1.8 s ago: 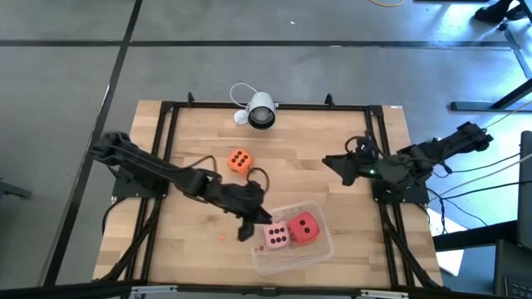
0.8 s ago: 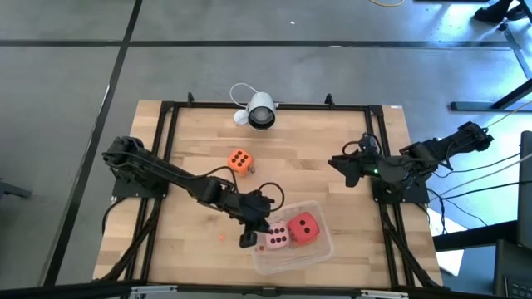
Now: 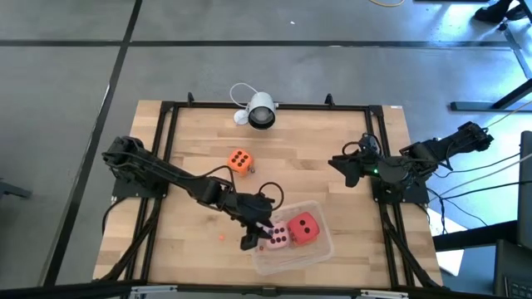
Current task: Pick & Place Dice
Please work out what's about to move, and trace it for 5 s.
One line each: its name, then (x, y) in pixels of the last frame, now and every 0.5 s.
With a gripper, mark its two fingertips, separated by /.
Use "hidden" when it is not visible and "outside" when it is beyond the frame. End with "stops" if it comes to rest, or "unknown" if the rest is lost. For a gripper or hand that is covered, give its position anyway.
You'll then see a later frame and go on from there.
robot's left gripper: (272, 230)/(271, 239) (272, 230)/(270, 243) (250, 219)/(248, 233) (222, 213)/(225, 228) (216, 234)/(219, 248) (215, 233)/(217, 245) (218, 232)/(220, 244) (220, 231)/(222, 243) (221, 231)/(222, 243) (221, 235)/(222, 240) (221, 237)/(221, 238)

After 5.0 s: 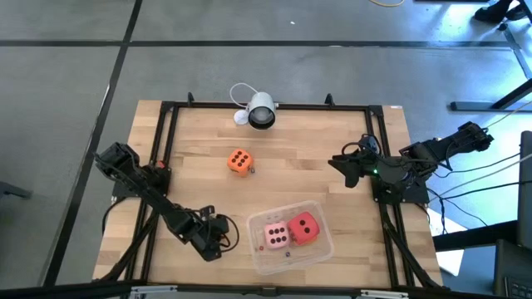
small orange die: hidden hidden (244, 218) (251, 218) (266, 231) (271, 236) stops
robot's left gripper: (221, 237)/(221, 238) (235, 235)/(235, 236) (243, 220)/(243, 221) (251, 220)/(251, 220) (265, 233)/(265, 233) (272, 239)/(271, 240) (271, 240)/(271, 241) (276, 240)/(276, 240) (274, 237)/(274, 238) (276, 233)/(273, 241) (277, 230)/(274, 242)
robot's right gripper: (329, 162)/(332, 157) (329, 162)/(332, 157) (329, 162)/(332, 157) (329, 162)/(332, 157) (329, 161)/(333, 157) (329, 161)/(333, 157) (327, 163)/(331, 158) (325, 165)/(330, 160) (325, 165)/(330, 160) (325, 166)/(329, 161) (323, 175)/(327, 170)

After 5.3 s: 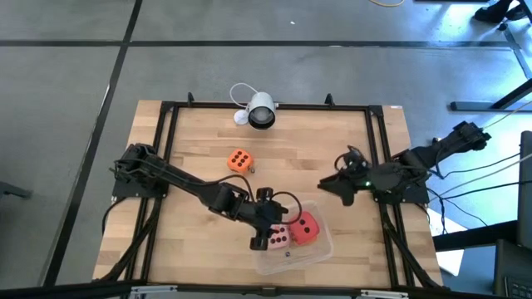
robot's left gripper: (278, 220)/(277, 233) (281, 217)/(280, 230) (284, 216)/(284, 229) (287, 222)/(287, 236) (290, 225)/(289, 239) (279, 221)/(278, 234) (259, 180)/(260, 190) (237, 158)/(237, 172) (233, 162)/(232, 174) (236, 156)/(235, 168) (238, 151)/(237, 167)
robot's right gripper: (318, 187)/(320, 182) (295, 223)/(297, 219) (288, 235)/(289, 233) (285, 232)/(286, 230) (286, 234)/(287, 231) (300, 223)/(299, 219) (321, 202)/(321, 198) (331, 181)/(332, 178) (342, 172)/(344, 169) stops

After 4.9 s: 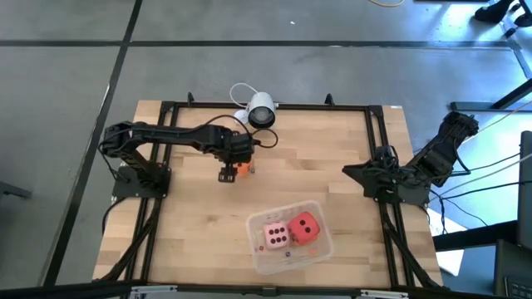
large orange die: (240, 162) (241, 163) (247, 160) (252, 157) (252, 156) (250, 154) (248, 155) (252, 166) (262, 190) (273, 217) (283, 245)
robot's left gripper: (237, 153)/(236, 168) (239, 156)/(235, 173) (245, 155)/(242, 171) (249, 156)/(246, 171) (245, 162)/(244, 168) (242, 164)/(242, 164) (247, 161)/(247, 161) (251, 161)/(251, 161) (260, 180)/(260, 180) (260, 222)/(260, 222) (268, 237)/(268, 237)

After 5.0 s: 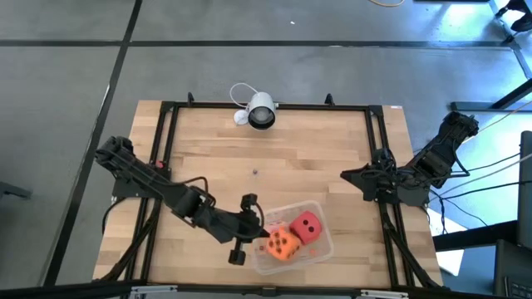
robot's left gripper: (268, 237)/(268, 237) (270, 234)/(270, 234) (266, 197)/(266, 197) (243, 158)/(247, 167) (246, 158)/(252, 168) (252, 163)/(258, 173) (252, 166)/(256, 177) (253, 166)/(256, 177) (256, 168)/(256, 168) (256, 170)/(256, 170) (256, 168)/(256, 174)

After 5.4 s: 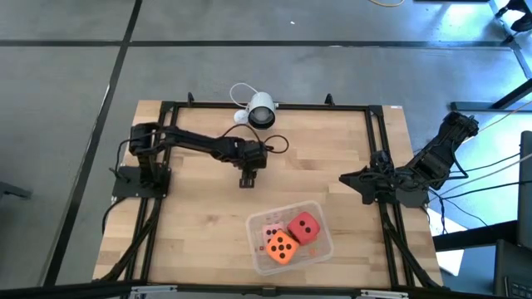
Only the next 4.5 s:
small grey die: hidden hidden hidden hidden hidden hidden (258, 182) (263, 197) (269, 217) (274, 233)
robot's left gripper: (257, 164)/(256, 173) (255, 168)/(255, 176) (257, 168)/(258, 176) (255, 168)/(256, 172) (253, 171)/(253, 172) (251, 173)/(251, 173) (255, 174)/(255, 175) (267, 209)/(267, 210) (270, 236)/(270, 237) (271, 237)/(271, 237)
robot's right gripper: (340, 179)/(341, 177) (340, 181)/(341, 178) (338, 184)/(339, 181) (338, 184)/(339, 181) (338, 186)/(339, 183) (337, 186)/(339, 183) (337, 183)/(338, 180) (333, 183)/(335, 180) stops

